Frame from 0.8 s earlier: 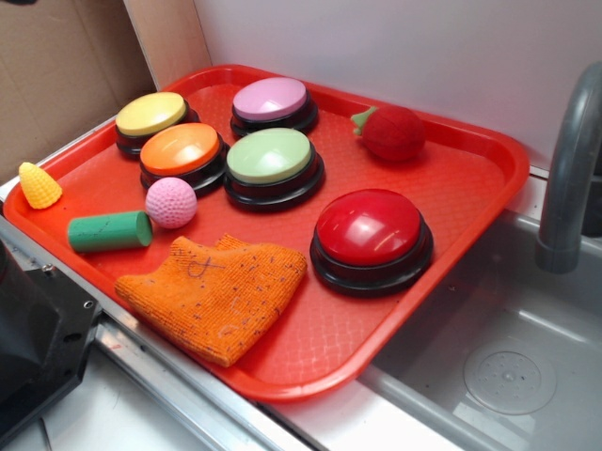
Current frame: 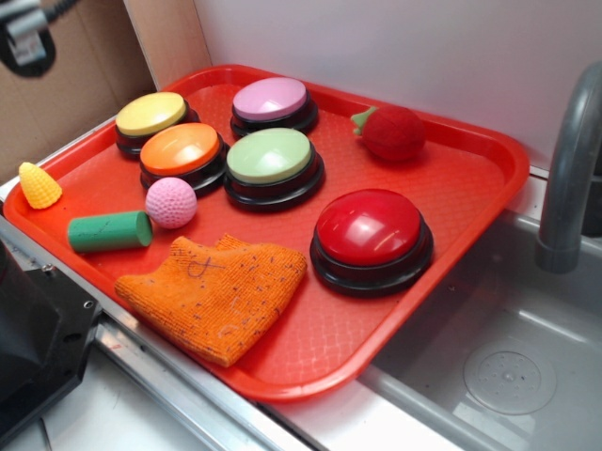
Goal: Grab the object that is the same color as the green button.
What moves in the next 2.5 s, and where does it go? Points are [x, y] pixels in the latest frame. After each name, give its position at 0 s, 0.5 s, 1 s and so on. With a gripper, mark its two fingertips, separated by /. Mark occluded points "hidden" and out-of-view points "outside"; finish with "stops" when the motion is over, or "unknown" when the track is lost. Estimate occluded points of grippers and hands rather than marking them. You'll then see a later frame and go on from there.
green cylinder: [110, 232] [110, 232] [110, 232] [109, 229] [108, 226] [118, 187]
pink dimpled ball: [171, 203] [171, 203] [171, 203] [170, 201] [167, 204] [196, 193]
robot's right gripper: [16, 41]/[46, 66] [67, 120]/[81, 163] [91, 176]/[103, 222] [115, 207]/[122, 253] [126, 220]/[130, 255] [131, 191]/[146, 222]

